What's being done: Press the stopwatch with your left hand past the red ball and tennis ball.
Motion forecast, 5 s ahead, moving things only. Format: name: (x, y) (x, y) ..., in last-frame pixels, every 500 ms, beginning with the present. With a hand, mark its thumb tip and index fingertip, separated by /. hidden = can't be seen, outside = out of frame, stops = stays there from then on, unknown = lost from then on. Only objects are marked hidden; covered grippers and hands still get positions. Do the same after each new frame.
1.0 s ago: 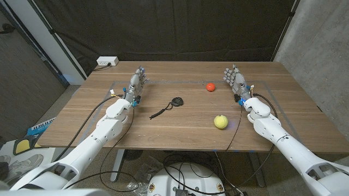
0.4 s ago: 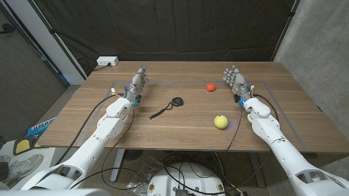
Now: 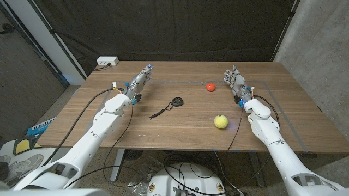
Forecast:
left robot hand: (151, 72)/(151, 65) (162, 70)/(158, 64) (168, 72)/(164, 64) (171, 77)/(169, 66) (173, 82)/(174, 69) (174, 87)/(177, 73) (174, 90)/(180, 77) (173, 91)/(184, 80) (173, 95)/(187, 84) (174, 100)/(186, 90) (173, 102)/(182, 95)
right robot hand: (234, 66)/(227, 70) (234, 68)/(227, 71) (234, 69)/(227, 72) (234, 69)/(227, 72) (235, 70)/(228, 73) (235, 70)/(228, 73) (236, 71)/(229, 73) (237, 71)/(230, 74) (239, 72)/(232, 75) stops

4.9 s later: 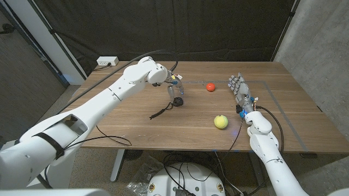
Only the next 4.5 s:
left robot hand: (173, 102)/(183, 95) (172, 103)/(179, 98) (173, 105)/(180, 99) (172, 106)/(180, 100) (172, 106)/(179, 101) (172, 106)/(180, 99) (171, 105)/(182, 96) (171, 104)/(183, 94) (174, 100)/(184, 85) (178, 95)/(185, 77)

